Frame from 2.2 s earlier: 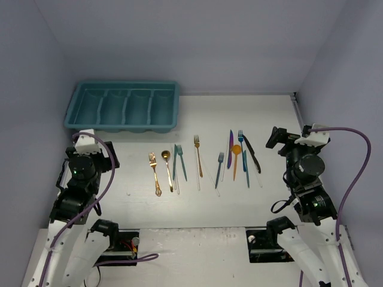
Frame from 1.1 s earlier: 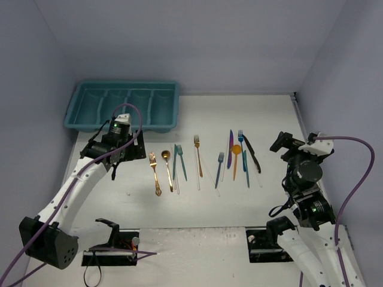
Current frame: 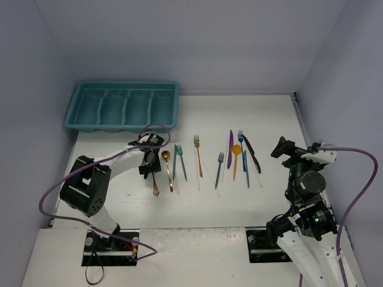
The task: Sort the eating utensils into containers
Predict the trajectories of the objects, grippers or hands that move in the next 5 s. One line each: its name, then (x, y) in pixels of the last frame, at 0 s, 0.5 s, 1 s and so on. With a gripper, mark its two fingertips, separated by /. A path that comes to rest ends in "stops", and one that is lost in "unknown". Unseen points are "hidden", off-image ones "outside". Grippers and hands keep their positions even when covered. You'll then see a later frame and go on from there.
ornate gold fork: (153, 174) (153, 174) (140, 163) (106, 129) hidden hidden hidden (95, 109) stops
robot's left gripper: (147, 172)/(155, 171) (152, 170)/(154, 170) (142, 167)/(144, 167) (96, 122)/(99, 122) (84, 100)/(86, 100) (86, 105)/(91, 105) (81, 91)/(97, 88) (161, 110)/(179, 109) (177, 145)/(188, 145) (179, 157)/(186, 156) (183, 157)/(185, 157)
robot's right gripper: (281, 136)/(308, 145) (282, 137)/(309, 146) (281, 138)/(308, 146) (279, 138)/(306, 146) (264, 137)/(290, 142) (257, 138)/(282, 142) (256, 135)/(282, 139) (263, 133)/(289, 138) (266, 134)/(293, 140) (267, 136)/(294, 142) (267, 137)/(294, 143)

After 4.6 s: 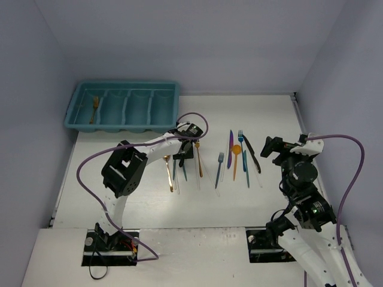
teal plastic fork: (182, 161) (183, 157) (183, 155) hidden hidden hidden (95, 110) stops
robot's left gripper: (179, 157)/(186, 157) (183, 157)/(185, 157) (171, 122)/(173, 121) (92, 95)/(94, 95) (89, 98)/(91, 98) (84, 103)/(99, 101) (144, 118)/(162, 117) (126, 152)/(144, 151) (118, 155)/(137, 154) (120, 155)/(138, 155) (124, 156)/(143, 156)
robot's right gripper: (267, 136)/(294, 143) (268, 137)/(294, 143) (267, 137)/(294, 143) (263, 138)/(289, 143) (250, 142)/(275, 144) (241, 145)/(265, 146) (236, 150)/(254, 153) (223, 164)/(234, 166) (216, 167)/(224, 169) (216, 169)/(221, 171) (217, 169)/(219, 169)

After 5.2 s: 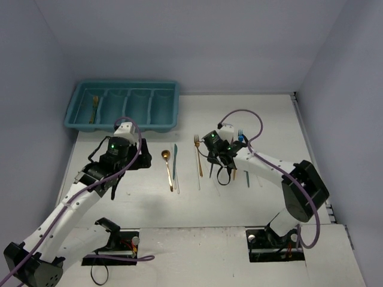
dark blue plastic fork: (213, 159) (209, 138) (206, 136) (203, 135) (202, 134) hidden hidden hidden hidden (91, 110) (91, 110)
robot's left gripper: (132, 157)/(150, 156) (169, 149)/(182, 149) (193, 151)/(204, 153) (198, 147)/(204, 149) (198, 147)/(200, 147) (138, 130)/(140, 129) (90, 113)/(92, 113) (81, 109)/(88, 108) (86, 108)/(98, 105) (163, 127)/(175, 127) (192, 153)/(199, 154)
robot's right gripper: (212, 158)/(214, 159) (207, 138)/(208, 138) (204, 136)/(206, 137) (202, 136)/(203, 136) (197, 135)/(209, 138) (220, 130)/(237, 136) (225, 140)/(243, 143) (221, 147)/(239, 149) (223, 147)/(241, 149) (230, 148)/(244, 149) (234, 154)/(248, 156)

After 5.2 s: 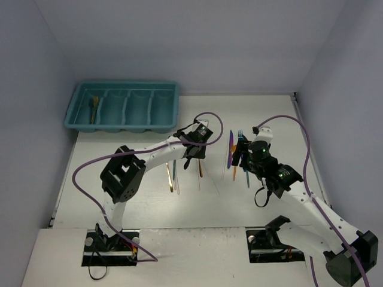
plain gold fork: (199, 155) (199, 155) (198, 155) (197, 155) (195, 153) (192, 149) (175, 121) hidden hidden hidden hidden
robot's left gripper: (194, 154)/(200, 155) (196, 159)/(201, 160) (198, 160)/(201, 160) (195, 159)/(198, 159) (193, 154)/(196, 154) (192, 154)/(194, 154) (173, 119)/(175, 119) (102, 98)/(103, 98) (87, 96)/(88, 97) (80, 102)/(92, 102) (101, 92)/(120, 89)
robot's right gripper: (234, 155)/(249, 156) (234, 155)/(249, 157) (235, 155)/(250, 157) (236, 157)/(251, 159) (236, 157)/(252, 159) (236, 157)/(252, 159) (236, 157)/(252, 159) (236, 158)/(251, 159) (234, 159)/(249, 161) (233, 159)/(247, 161) (242, 146)/(247, 147)

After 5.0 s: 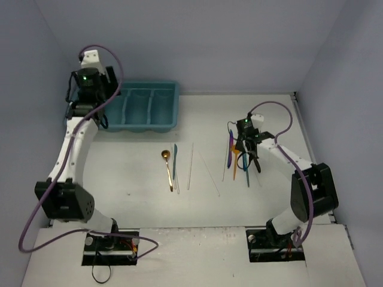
shiny blue metal fork: (242, 149) (242, 149) (242, 149) (240, 149) (241, 136) (229, 126) (226, 127) (225, 130) (224, 130) hidden (87, 97)
robot's left gripper: (96, 90)/(115, 87) (136, 145)/(153, 147) (137, 146)/(154, 148) (143, 148)/(159, 150) (160, 147)/(176, 150) (198, 146)/(213, 150) (211, 145)/(224, 149) (220, 148)/(222, 149) (210, 149)/(211, 149) (120, 115)/(122, 115) (87, 104)/(89, 104)
robot's right gripper: (241, 148)/(247, 149) (243, 144)/(247, 145) (239, 144)/(244, 145) (240, 144)/(242, 144) (244, 124)/(245, 124) (228, 116)/(229, 116) (226, 118)/(228, 118) (225, 120)/(226, 121) (219, 120)/(236, 126) (236, 129)/(252, 136) (229, 146)/(245, 151)

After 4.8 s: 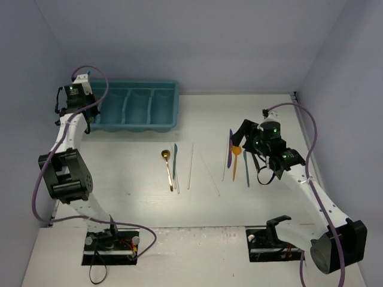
shiny blue metal fork: (87, 97) hidden hidden hidden (91, 107) (91, 107) (91, 107) (91, 107) hidden hidden (91, 107)
gold spoon: (168, 169) (168, 169) (168, 169) (168, 169) (168, 169) (168, 169) (163, 165) (142, 139) (109, 97) (111, 104) (113, 110)
robot's left gripper: (94, 110)/(96, 110) (85, 106)/(87, 105) (84, 115)/(90, 114) (91, 104)/(107, 99) (146, 149)/(162, 147) (157, 160)/(168, 159) (163, 162)/(165, 162) (139, 130)/(141, 130) (109, 90)/(111, 90) (107, 94)/(118, 94) (126, 104)/(140, 103)
robot's right gripper: (232, 138)/(248, 143) (228, 152)/(244, 156) (228, 153)/(243, 157) (230, 150)/(245, 154) (231, 151)/(247, 155) (233, 154)/(249, 158) (234, 154)/(250, 158) (234, 156)/(251, 159) (233, 159)/(250, 162) (234, 158)/(250, 162) (238, 153)/(246, 155)

